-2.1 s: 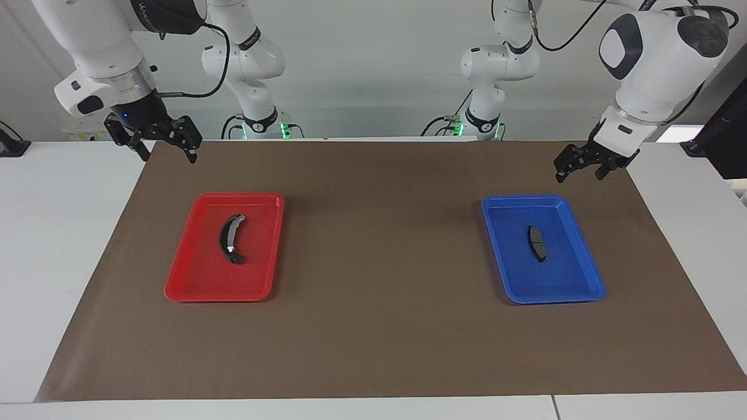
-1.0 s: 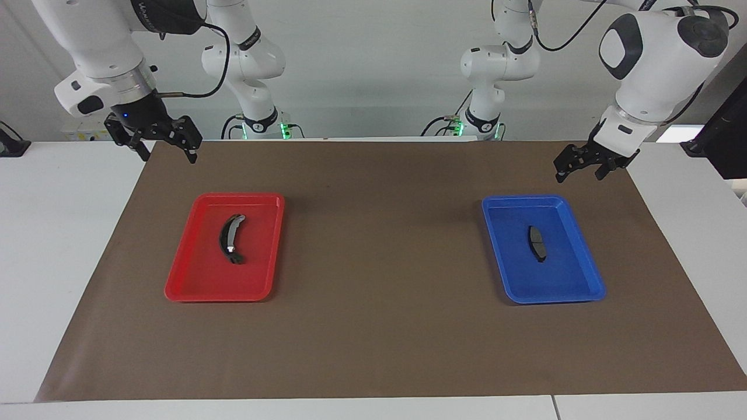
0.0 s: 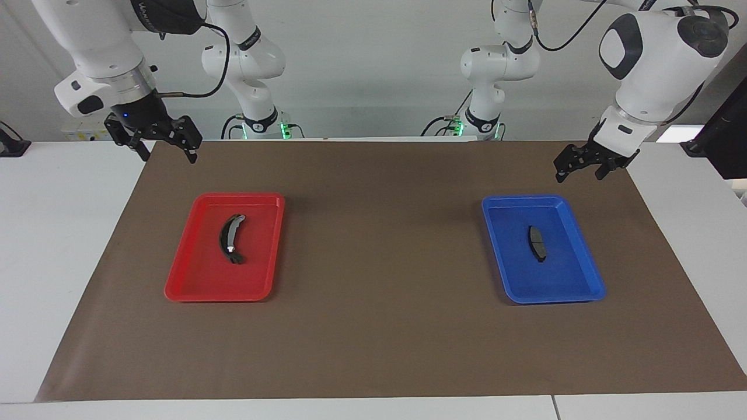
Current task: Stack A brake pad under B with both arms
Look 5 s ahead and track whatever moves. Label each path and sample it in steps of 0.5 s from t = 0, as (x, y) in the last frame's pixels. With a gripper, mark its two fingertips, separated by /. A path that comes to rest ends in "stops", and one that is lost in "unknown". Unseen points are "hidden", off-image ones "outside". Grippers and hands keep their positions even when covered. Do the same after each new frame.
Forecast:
small dark flat brake pad: (537, 243) (537, 243) (537, 243) (537, 243) (537, 243) (537, 243) (537, 243) (538, 243) (542, 243) (523, 242) (466, 236)
robot's left gripper: (563, 178)/(600, 175) (563, 178)/(600, 175) (564, 180)/(601, 177) (553, 212)/(588, 209) (539, 234)/(572, 232) (530, 240)/(561, 238) (533, 248)/(563, 245) (531, 249)/(559, 246) (538, 248)/(551, 247) (528, 250)/(542, 250) (450, 240)/(465, 241)

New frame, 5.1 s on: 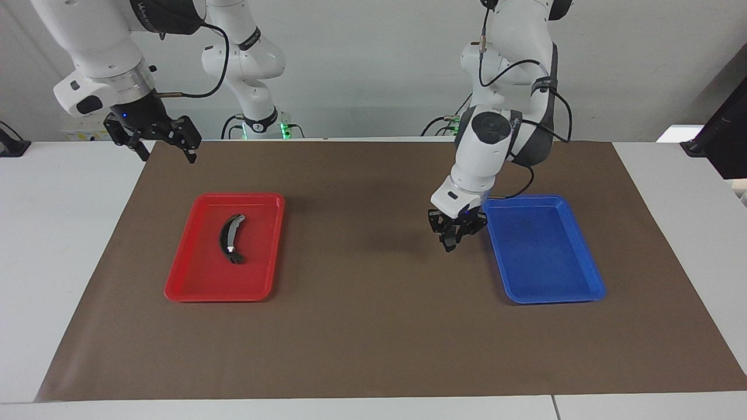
small dark flat brake pad: (449, 234) (420, 236) (407, 240) stops
long curved brake pad: (232, 238) (232, 238) (232, 238) (232, 238) (232, 238) (232, 238) (232, 238) (232, 238) (235, 237) (239, 236) (310, 228)
robot's left gripper: (443, 239)/(457, 240) (413, 242)/(426, 242) (398, 245)/(410, 245) (390, 246)/(420, 244) (459, 242)/(493, 241) (539, 207)/(577, 208) (561, 185)/(599, 187) (571, 170)/(611, 172) stops
robot's right gripper: (146, 157)/(190, 160) (144, 157)/(188, 160) (144, 157)/(188, 160) (144, 157)/(188, 160) (148, 165)/(191, 168) (185, 209)/(222, 209) (206, 237)/(238, 236) (214, 241)/(244, 240) (218, 243)/(239, 242) (227, 240)/(242, 239) (298, 228)/(313, 227)

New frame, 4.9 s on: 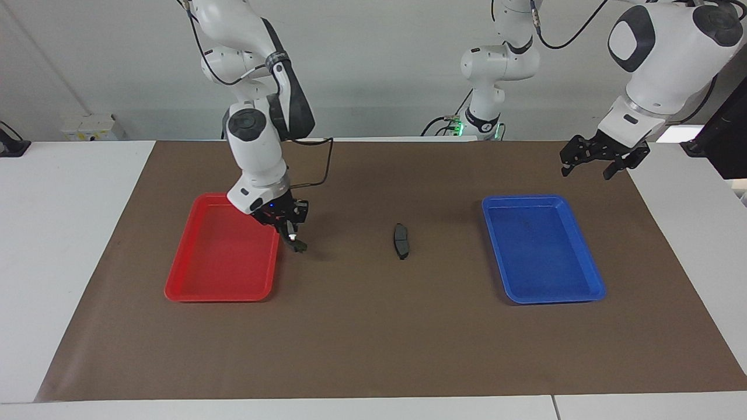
long curved brake pad: (291, 229) (362, 225) (395, 236) (401, 239) stops
robot's right gripper: (279, 231)/(295, 230) (349, 226)/(364, 225) (383, 239)/(398, 239) (389, 241)/(403, 241) (386, 243)/(400, 243) (388, 243)/(402, 243) (382, 238)/(412, 238) (332, 235)/(368, 238) (245, 215)/(285, 221) (163, 179)/(205, 185) (153, 155)/(195, 160)

